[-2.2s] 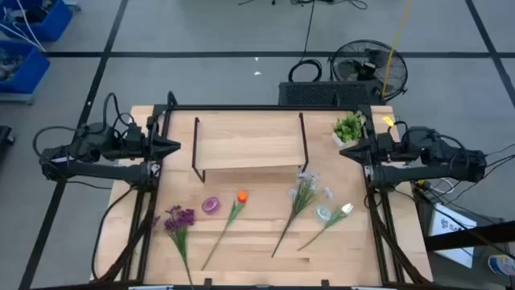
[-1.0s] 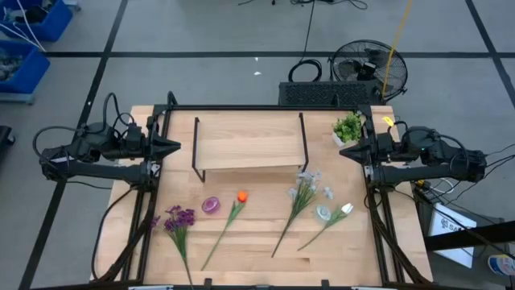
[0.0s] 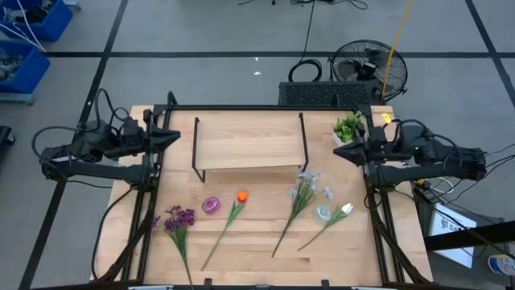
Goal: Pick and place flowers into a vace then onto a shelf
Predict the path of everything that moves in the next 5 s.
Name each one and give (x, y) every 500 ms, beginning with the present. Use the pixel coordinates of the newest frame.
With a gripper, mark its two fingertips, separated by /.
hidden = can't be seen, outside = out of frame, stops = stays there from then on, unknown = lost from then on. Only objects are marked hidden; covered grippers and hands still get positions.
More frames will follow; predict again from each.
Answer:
robot's left gripper: (182, 133)/(183, 136) (185, 133)/(185, 135) (203, 130)/(203, 133) (208, 200)/(208, 202) (193, 220)/(197, 227) (191, 205)/(196, 216) (199, 202)/(204, 211) (201, 201)/(206, 210) (202, 205)/(206, 214) (206, 204)/(211, 213) (210, 202)/(216, 209)
robot's right gripper: (332, 152)/(332, 151) (326, 141)/(326, 140) (327, 144)/(326, 143) (310, 176)/(310, 175) (304, 182)/(303, 178) (299, 187)/(297, 179) stops

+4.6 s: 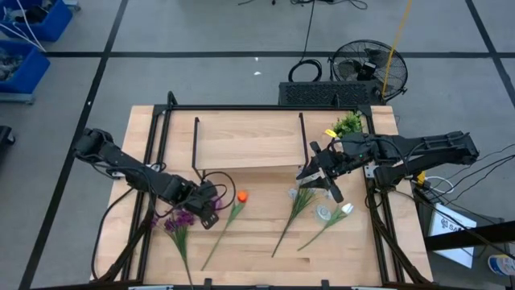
purple glass vase: (212, 205) (212, 203) hidden hidden (224, 165) (216, 143) (220, 143) (217, 142) (222, 143) stops
robot's left gripper: (208, 205)/(213, 213) (211, 199)/(217, 207) (214, 200)/(219, 206) (223, 201)/(227, 208) (221, 158)/(226, 166) (213, 135)/(219, 142) (220, 139)/(224, 148) (218, 137)/(220, 146) (222, 137)/(224, 146) (222, 135)/(225, 143) (216, 129)/(221, 142)

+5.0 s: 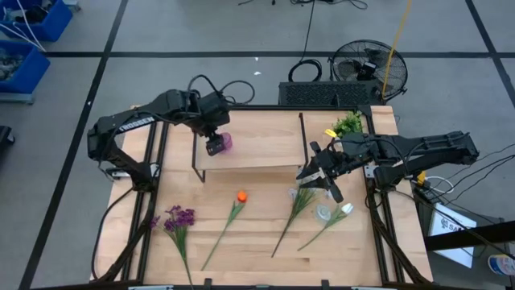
clear pale blue vase: (323, 213) (323, 213) (323, 213) (323, 213) (323, 213) (323, 213) (322, 219) (307, 220) (281, 177) (275, 145) (277, 141)
robot's left gripper: (216, 129)/(221, 142) (222, 109)/(228, 123) (229, 108)/(234, 124) (230, 112)/(234, 128) (230, 112)/(234, 128) (230, 112)/(234, 128) (230, 112)/(234, 128) (230, 112)/(234, 128) (231, 111)/(235, 127) (215, 88)/(224, 104) (214, 90)/(223, 106)
robot's right gripper: (299, 186)/(297, 179) (313, 195)/(308, 188) (343, 209)/(343, 202) (327, 220)/(327, 210) (328, 218)/(328, 208) (327, 217)/(327, 210) (327, 216)/(327, 214) (311, 223)/(311, 222) (285, 178)/(285, 177) (281, 145)/(281, 144) (281, 143)/(281, 142)

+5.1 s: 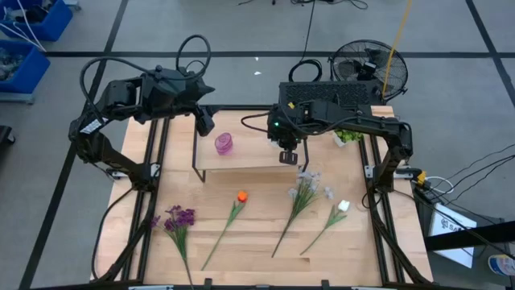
robot's left gripper: (214, 90)/(223, 106) (215, 91)/(223, 107) (215, 91)/(224, 107) (216, 93)/(224, 109) (213, 120)/(218, 136) (200, 151)/(205, 166) (190, 176)/(195, 191) (191, 189)/(199, 203) (179, 216)/(192, 222) (168, 236)/(184, 237) (173, 231)/(187, 230)
robot's right gripper: (281, 144)/(281, 142) (282, 142)/(283, 138) (280, 142)/(280, 134) (292, 139)/(293, 131) (313, 147)/(314, 139) (326, 165)/(327, 157) (333, 184)/(334, 177) (331, 194)/(334, 188) (307, 212)/(309, 208) stops

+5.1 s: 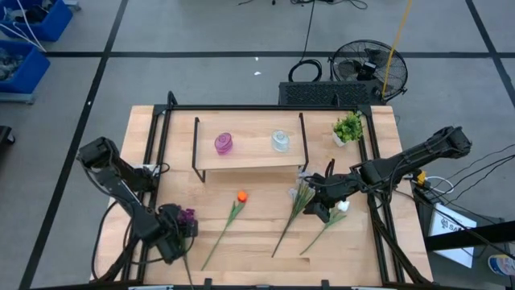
purple flower bunch: (180, 234) (190, 236) (225, 214) (226, 152) (229, 111) (231, 101) (236, 103) (236, 103) (236, 111) (236, 114) (235, 115)
robot's left gripper: (174, 229)/(186, 229) (192, 236)/(193, 236) (228, 213)/(228, 213) (232, 150)/(233, 150) (231, 109)/(231, 109) (233, 101)/(234, 101) (240, 101)/(240, 102) (239, 101)/(240, 102) (239, 109)/(239, 109) (237, 112)/(239, 114) (237, 113)/(240, 115)

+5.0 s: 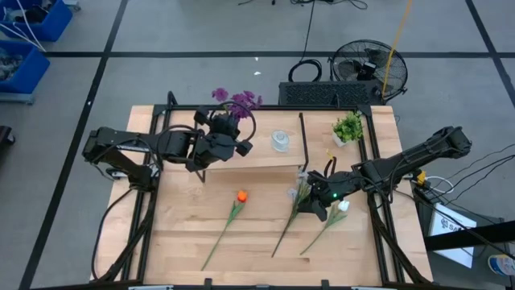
orange tulip: (229, 222) (229, 222) (229, 222) (229, 222) (229, 222) (229, 222) (229, 222) (228, 220) (231, 206) (236, 182) (243, 177)
robot's left gripper: (237, 113)/(240, 115) (237, 113)/(241, 117) (232, 106)/(244, 115) (231, 103)/(242, 117) (217, 185)/(224, 197) (225, 215)/(233, 224) (221, 221)/(228, 229) (224, 217)/(231, 223) (237, 217)/(237, 217) (239, 184)/(239, 185) (252, 171)/(252, 172)

